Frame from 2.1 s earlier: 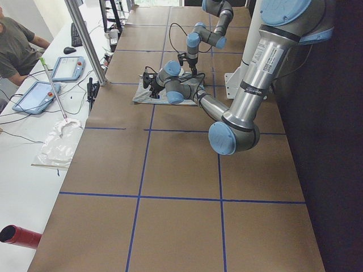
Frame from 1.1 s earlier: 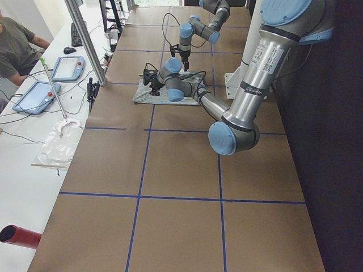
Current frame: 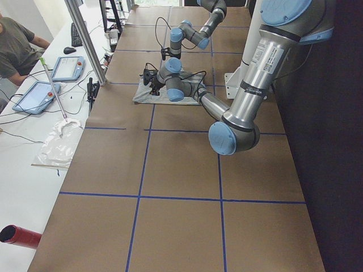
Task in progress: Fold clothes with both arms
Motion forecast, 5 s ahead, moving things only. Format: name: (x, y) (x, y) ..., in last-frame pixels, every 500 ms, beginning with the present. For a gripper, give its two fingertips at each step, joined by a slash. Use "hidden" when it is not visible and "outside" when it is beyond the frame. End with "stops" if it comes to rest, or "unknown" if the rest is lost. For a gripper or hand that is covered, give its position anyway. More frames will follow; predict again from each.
robot's left gripper: (151, 94)/(151, 88) (151, 94)/(151, 88) (151, 93)/(151, 87) (151, 93)/(151, 87) (151, 93)/(151, 87) (151, 93)/(151, 87) (151, 93)/(151, 87) (151, 93)/(151, 87) (172, 93)/(170, 86) (194, 99)/(190, 92) (200, 103)/(196, 97)
robot's right gripper: (177, 75)/(175, 66) (176, 67)/(174, 58) (185, 72)/(187, 65) (194, 77)/(200, 73) (195, 79)/(201, 75) (195, 79)/(201, 76) (197, 78)/(199, 77) (198, 77)/(198, 77) stops

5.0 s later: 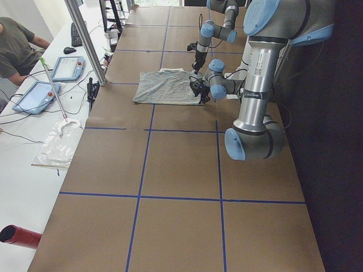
robot's left gripper: (200, 103)/(196, 97) (203, 105)/(199, 99) (203, 105)/(200, 101) (203, 106)/(201, 101) (203, 105)/(202, 103) (204, 96)/(204, 95) (209, 76)/(209, 76) (189, 78)/(189, 78) (176, 84)/(176, 84) (150, 96)/(150, 95) (145, 96)/(144, 90)
robot's right gripper: (196, 75)/(197, 75) (196, 75)/(197, 75) (196, 75)/(197, 75) (196, 75)/(197, 75) (196, 75)/(197, 75) (197, 72)/(198, 72) (199, 60)/(199, 60) (177, 60)/(177, 60) (166, 67)/(167, 67) (153, 73)/(154, 73) (142, 69)/(150, 67)

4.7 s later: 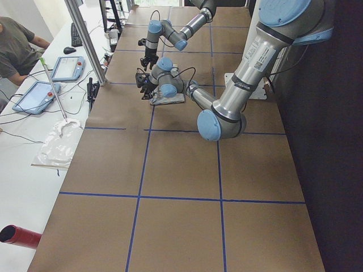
robot's left gripper: (144, 98)/(143, 94) (149, 92)/(149, 89) (162, 86)/(162, 86) (160, 89)/(160, 89) (146, 93)/(146, 93) (136, 95)/(136, 95) (130, 108)/(130, 108) (114, 132)/(114, 132) (106, 149)/(107, 148) (131, 185)/(134, 176) (143, 206)/(148, 186)
robot's right gripper: (147, 72)/(151, 71) (141, 67)/(151, 64) (144, 64)/(153, 62) (144, 64)/(153, 61) (145, 63)/(154, 61) (145, 60)/(154, 58) (148, 49)/(153, 45) (154, 29)/(155, 24) (161, 11)/(162, 6) (166, 10)/(166, 5) (167, 11)/(167, 7)

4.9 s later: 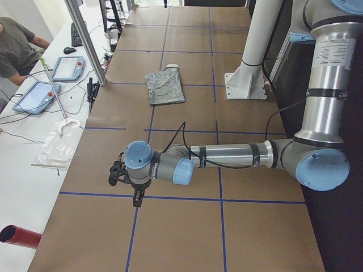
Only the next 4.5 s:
robot's left gripper: (140, 202)/(144, 183) (148, 209)/(152, 188) (151, 211)/(157, 192) (145, 209)/(153, 189) (147, 204)/(154, 185) (144, 202)/(152, 183) (141, 204)/(148, 184) (141, 203)/(148, 182) (144, 202)/(151, 182) (144, 201)/(151, 180)

